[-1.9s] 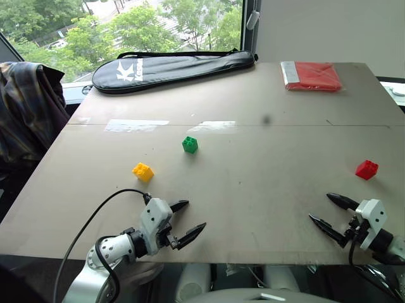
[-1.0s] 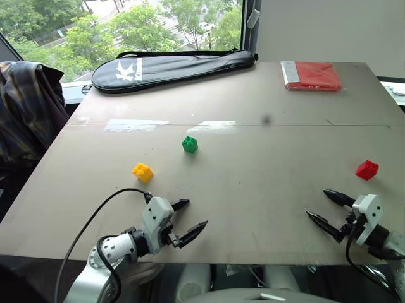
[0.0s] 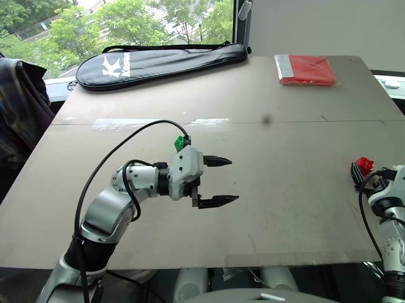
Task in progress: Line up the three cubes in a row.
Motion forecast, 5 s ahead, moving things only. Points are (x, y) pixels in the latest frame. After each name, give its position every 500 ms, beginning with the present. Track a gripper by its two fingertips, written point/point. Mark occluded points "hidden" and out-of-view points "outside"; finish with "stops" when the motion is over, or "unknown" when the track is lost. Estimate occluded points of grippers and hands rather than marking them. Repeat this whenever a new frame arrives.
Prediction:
red cube: (363, 167) (360, 165) (298, 168) (276, 169) (276, 169) (275, 169) (276, 169) stops
green cube: (182, 144) (180, 144) (178, 145) (179, 145) (179, 145) (179, 145) (180, 144) (188, 144) (208, 147) (228, 150) (252, 167)
left gripper: (232, 163)/(239, 197) (232, 164)/(240, 199) (227, 168)/(234, 202) (218, 168)/(225, 200) (215, 169)/(221, 201) (200, 167)/(212, 193) (167, 160)/(193, 172) (174, 144)/(197, 153) (201, 145)/(215, 156) (229, 145)/(233, 158) (252, 161)/(257, 174)
right gripper: (382, 165)/(352, 163) (369, 163)/(349, 162) (305, 166)/(289, 168) (283, 166)/(266, 170) (285, 165)/(262, 169) (288, 164)/(264, 174) (292, 169)/(275, 193) (294, 166)/(278, 192) (301, 166)/(283, 192) (308, 166)/(289, 191) (315, 182)/(295, 205)

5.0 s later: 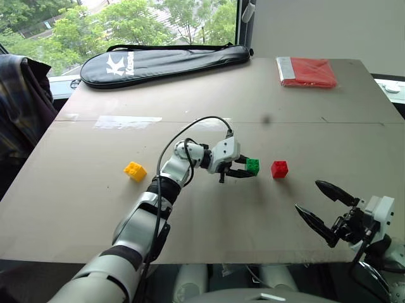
yellow cube: (135, 171) (135, 171) (134, 172) (137, 171) (137, 170) (137, 171) (140, 171) (170, 171) (195, 172) (221, 172) (226, 173)
left gripper: (252, 161)/(257, 174) (254, 162)/(256, 183) (240, 154)/(243, 180) (177, 157)/(199, 173) (133, 167)/(161, 176) (128, 167)/(153, 174) (135, 166)/(154, 170) (168, 165)/(183, 173) (196, 165)/(207, 177) (224, 166)/(231, 180) (225, 166)/(229, 187)
right gripper: (315, 182)/(295, 205) (317, 182)/(296, 206) (312, 178)/(293, 203) (301, 175)/(289, 206) (292, 175)/(284, 209) (285, 178)/(279, 214) (285, 181)/(279, 218) (290, 182)/(280, 217) (294, 183)/(283, 217) (299, 185)/(286, 217) (300, 187)/(286, 219)

